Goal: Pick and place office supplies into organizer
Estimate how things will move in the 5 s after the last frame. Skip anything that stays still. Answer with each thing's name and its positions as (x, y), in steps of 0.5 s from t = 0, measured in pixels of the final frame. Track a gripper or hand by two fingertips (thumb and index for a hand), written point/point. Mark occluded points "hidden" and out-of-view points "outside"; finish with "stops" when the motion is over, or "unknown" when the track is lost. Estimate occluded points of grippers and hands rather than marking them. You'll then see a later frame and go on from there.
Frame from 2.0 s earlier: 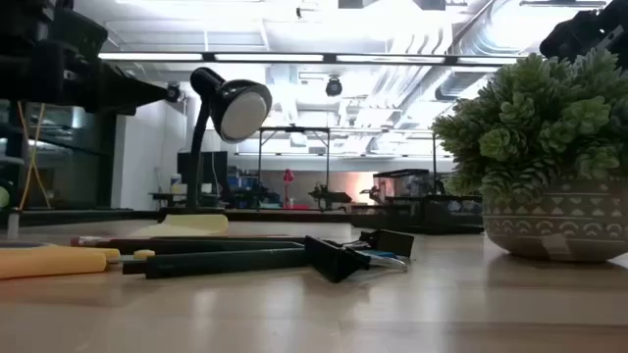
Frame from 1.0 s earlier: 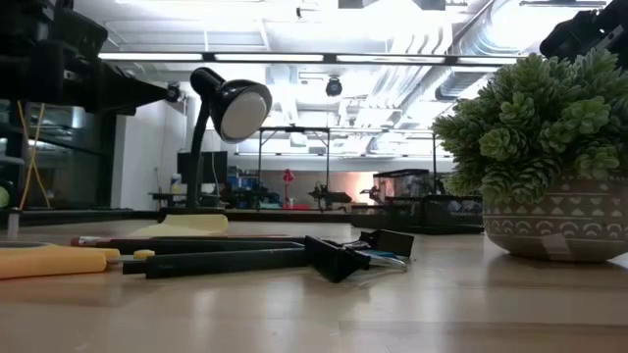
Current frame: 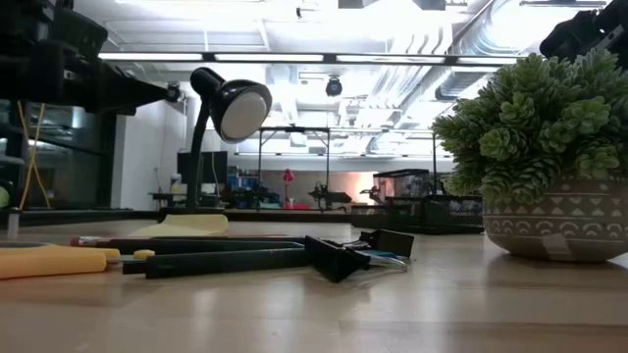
human hand on the left: outside outside outside outside outside outside (255, 209)/(257, 219) (169, 204)/(174, 213) (68, 188)/(70, 199) outside outside
robot's left gripper: (165, 94)/(165, 94) (165, 94)/(165, 94) (165, 94)/(165, 94) (165, 94)/(165, 94) (165, 94)/(165, 94) (166, 79)/(165, 79) (164, 26)/(164, 26) (127, 64)/(127, 64) (123, 71)/(123, 71) stops
robot's right gripper: (495, 83)/(494, 84) (495, 83)/(494, 84) (495, 83)/(494, 84) (495, 83)/(494, 84) (484, 87)/(484, 88) (470, 37)/(469, 38) (369, 2)/(369, 3) (292, 46)/(293, 51) (251, 133)/(256, 144) (209, 161)/(215, 170) (201, 210)/(210, 217)

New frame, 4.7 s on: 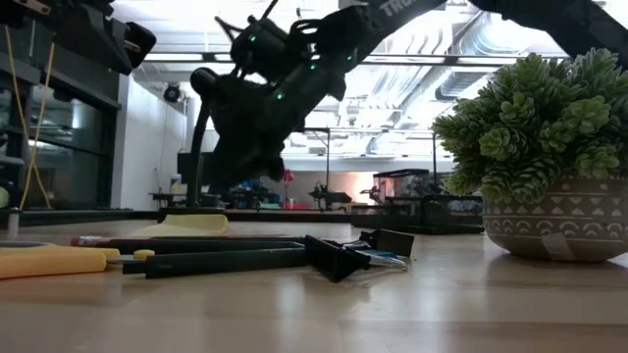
yellow sticky notes: (182, 227) (187, 228) (192, 230) (208, 226) (269, 198) (330, 170) (395, 166) (420, 175) (423, 182) (426, 182) (430, 197)
robot's left gripper: (127, 72)/(127, 72) (127, 72)/(127, 72) (127, 72)/(127, 72) (128, 74)/(128, 74) (129, 74)/(129, 74) (131, 77)/(131, 77) (154, 67)/(154, 67) stops
robot's right gripper: (199, 183)/(207, 191) (204, 215)/(213, 220) (213, 234)/(217, 236) (219, 210)/(219, 210) (283, 163)/(283, 163) (344, 147)/(344, 147) (408, 144)/(408, 144) (437, 161)/(437, 161) (446, 163)/(446, 163) (444, 163)/(444, 163) (444, 175)/(444, 175)

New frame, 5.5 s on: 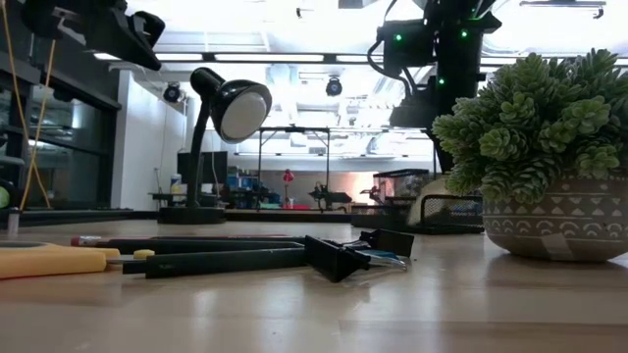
yellow sticky notes: (437, 203) (449, 220) stops
robot's left gripper: (157, 68)/(157, 68) (157, 68)/(157, 68) (159, 69)/(159, 69) (152, 53)/(152, 53) (135, 32)/(135, 32) outside outside outside outside stops
robot's right gripper: (447, 178)/(449, 178) (443, 178)/(454, 177) (373, 121)/(381, 125) (362, 106)/(368, 114) (365, 93)/(368, 103) (371, 100)/(377, 112) (355, 120)/(368, 136) (341, 144)/(357, 150) (355, 184)/(373, 185) (377, 222)/(396, 220) (367, 230)/(386, 228)

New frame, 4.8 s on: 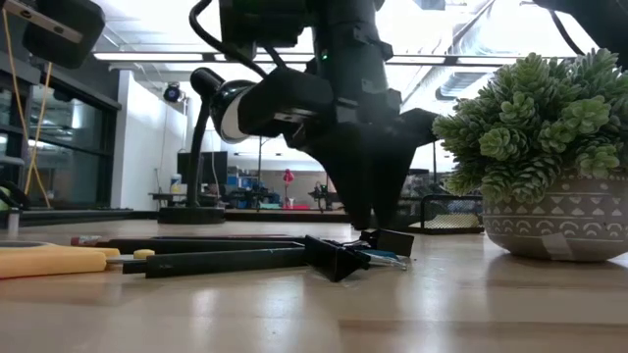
black binder clip: (385, 243) (387, 245) (388, 246) (388, 246) (389, 246) (394, 244) (399, 242) (386, 222) (345, 173) (355, 180) (365, 181)
black pen: (241, 260) (241, 260) (241, 260) (241, 260) (241, 259) (239, 255) (237, 251) stops
robot's right gripper: (368, 230)/(387, 228) (368, 240)/(386, 236) (371, 239)/(389, 236) (372, 239)/(387, 237) (374, 239)/(382, 238) (386, 263)/(394, 261) (387, 267)/(387, 266) (379, 231)/(379, 231) (345, 176)/(345, 176) (355, 179)/(355, 179) (366, 180)/(366, 180)

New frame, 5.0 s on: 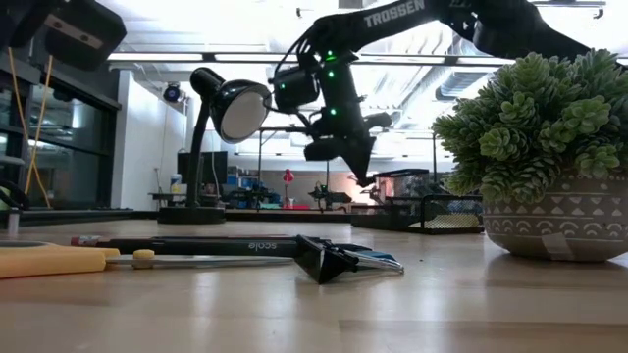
black binder clip: (365, 181) (383, 202) hidden hidden hidden hidden hidden hidden hidden hidden hidden
robot's right gripper: (366, 180)/(366, 180) (384, 195)/(384, 195) (380, 198)/(386, 192) (341, 152)/(349, 149) (325, 127)/(335, 129) (354, 107)/(350, 120) (409, 198)/(383, 206) (391, 226)/(366, 228) (400, 233)/(373, 238) (391, 262)/(365, 261) (389, 281)/(362, 277)

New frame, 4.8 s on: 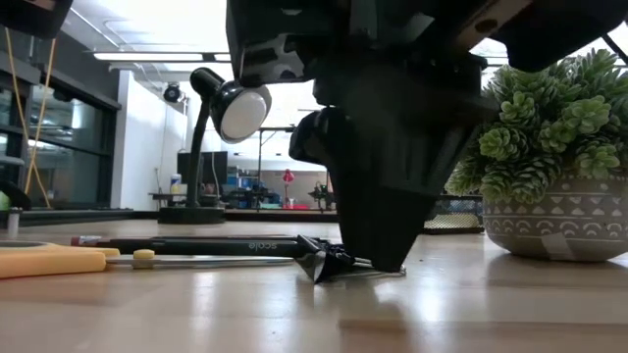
black binder clip: (339, 260) (339, 260) (331, 203) (324, 146) (345, 163) (356, 182) (362, 189) (365, 192) stops
robot's right gripper: (387, 273)/(361, 271) (379, 292)/(368, 289) (391, 253)/(391, 253) (339, 155)/(339, 155) (356, 169)/(356, 169) (367, 183)/(367, 183) (373, 193)/(373, 193) stops

